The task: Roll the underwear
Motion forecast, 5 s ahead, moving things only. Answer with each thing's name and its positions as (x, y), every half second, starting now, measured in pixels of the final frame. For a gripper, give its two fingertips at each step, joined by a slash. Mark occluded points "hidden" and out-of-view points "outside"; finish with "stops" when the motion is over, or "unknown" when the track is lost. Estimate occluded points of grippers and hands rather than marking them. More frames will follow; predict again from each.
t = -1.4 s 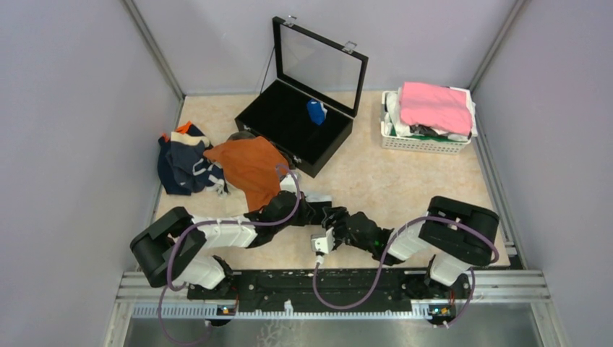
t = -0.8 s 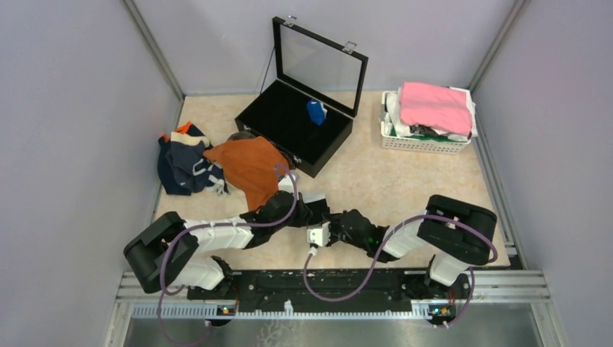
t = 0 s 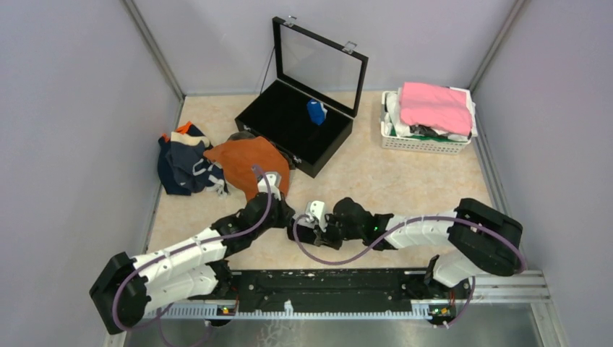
robot's left gripper: (293, 211)/(293, 211) (291, 210)/(291, 210) (303, 221)/(303, 221) (307, 222)/(307, 222) (305, 219)/(305, 219) (305, 217)/(305, 217) stops
robot's right gripper: (315, 240)/(315, 239) (313, 240)/(313, 239) (313, 236)/(313, 235) (313, 231)/(313, 231) (313, 229)/(314, 229) (311, 228)/(314, 228) (313, 216)/(321, 214) (343, 194)/(356, 190) (334, 197)/(354, 192) (333, 183)/(351, 178) (305, 223)/(317, 214)

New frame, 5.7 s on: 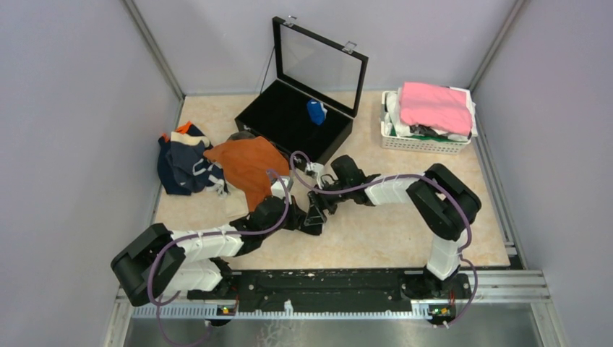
black underwear with white waistband: (307, 223) (307, 223) (307, 223) (311, 221) (326, 173) (332, 118) stops
robot's left gripper: (305, 214)/(305, 214) (305, 214)/(305, 214) (305, 213)/(305, 213) (289, 189)/(301, 189) (265, 209)/(286, 206) (260, 219)/(285, 213) stops
robot's right gripper: (305, 224)/(311, 213) (305, 227)/(308, 222) (307, 224)/(307, 224) (314, 223)/(315, 222) (333, 176)/(334, 175) (334, 122)/(335, 121) (331, 113)/(332, 113) (332, 115)/(334, 115) stops

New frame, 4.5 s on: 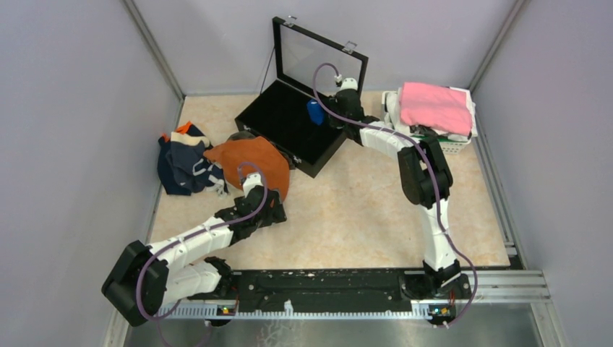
robot's right gripper: (333, 116)/(334, 116) (334, 119)/(335, 119) (335, 124)/(336, 124) (335, 126)/(337, 126) (331, 127)/(338, 125) (329, 127)/(343, 124) (328, 124)/(347, 119) (324, 127)/(343, 121) (327, 126)/(342, 121) (335, 125)/(336, 125) (337, 128)/(338, 128)

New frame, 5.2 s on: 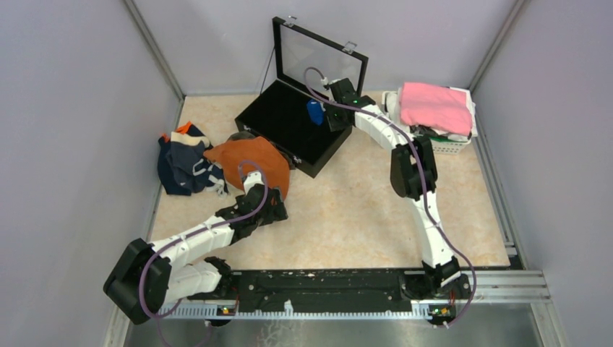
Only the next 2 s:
robot's left gripper: (260, 215)/(284, 210) (258, 217)/(282, 211) (254, 196)/(279, 190) (233, 179)/(261, 172) (221, 179)/(250, 173)
robot's right gripper: (332, 129)/(339, 127) (330, 118)/(348, 112) (346, 127)/(369, 119) (389, 159)/(419, 153) (410, 168)/(442, 167)

